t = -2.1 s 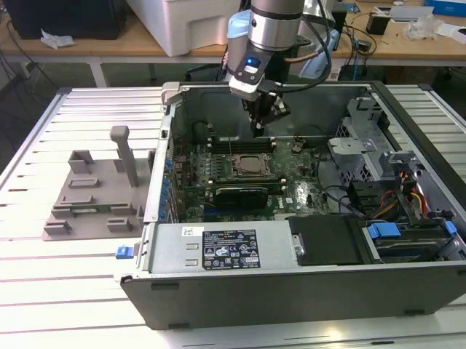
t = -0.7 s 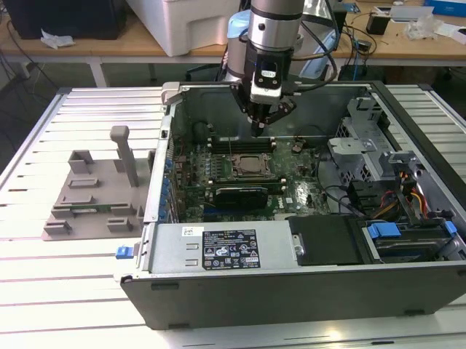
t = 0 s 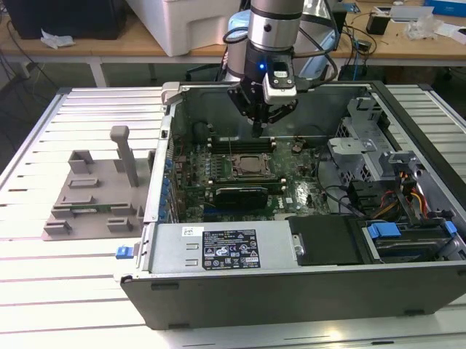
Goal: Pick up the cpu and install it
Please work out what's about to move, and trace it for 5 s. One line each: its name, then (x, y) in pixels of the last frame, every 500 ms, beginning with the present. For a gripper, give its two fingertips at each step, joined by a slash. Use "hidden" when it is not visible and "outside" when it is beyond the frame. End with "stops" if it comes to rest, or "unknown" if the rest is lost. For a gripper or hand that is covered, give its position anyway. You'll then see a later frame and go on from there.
thin metal CPU socket lever: (230, 146) (230, 146) (230, 146) (230, 146) (230, 146) (230, 146) (230, 146) (230, 146) (233, 147) (237, 147) (242, 148)
gripper: (256, 135)/(256, 135) (256, 134)/(256, 134) (256, 132)/(255, 132) (255, 133)/(255, 133) (255, 133)/(255, 133) (245, 133)/(245, 133) (233, 134)/(233, 134) (220, 131)/(220, 132) (224, 132)/(224, 132) (233, 135)/(233, 135) (240, 139)/(239, 139)

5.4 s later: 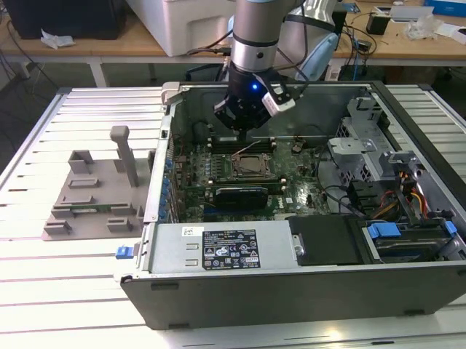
gripper: (240, 142)/(240, 142) (244, 147)/(244, 147) (252, 148)/(251, 148) (253, 151)/(252, 151) (254, 151)/(254, 151) (254, 153)/(254, 153) (255, 152)/(255, 152) (255, 155)/(255, 155) (255, 153)/(255, 153) (257, 153)/(256, 153) (258, 162)/(258, 162)

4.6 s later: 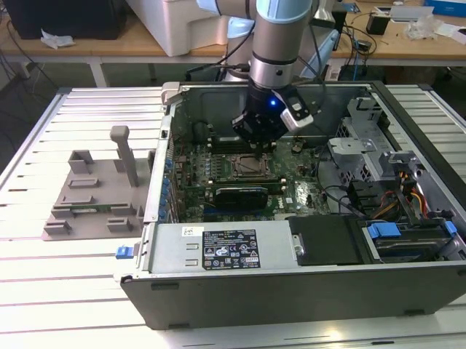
gripper: (257, 154)/(257, 154) (258, 163)/(258, 163) (260, 152)/(260, 152) (261, 141)/(261, 141) (261, 140)/(261, 140) (263, 149)/(263, 149) (264, 159)/(263, 159) (257, 157)/(257, 157) (254, 162)/(254, 162) (246, 168)/(246, 168) (237, 175)/(237, 175)

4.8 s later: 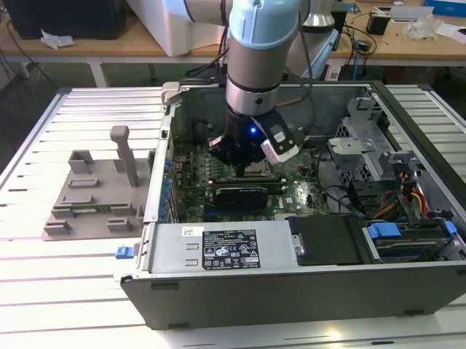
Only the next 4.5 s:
gripper: (240, 172)/(240, 172) (234, 177)/(234, 177) (230, 178)/(230, 178) (229, 176)/(229, 176) (230, 176)/(230, 176) (230, 170)/(230, 170) (239, 166)/(238, 166) (248, 167)/(248, 167) (252, 160)/(252, 160) (253, 148)/(253, 148)

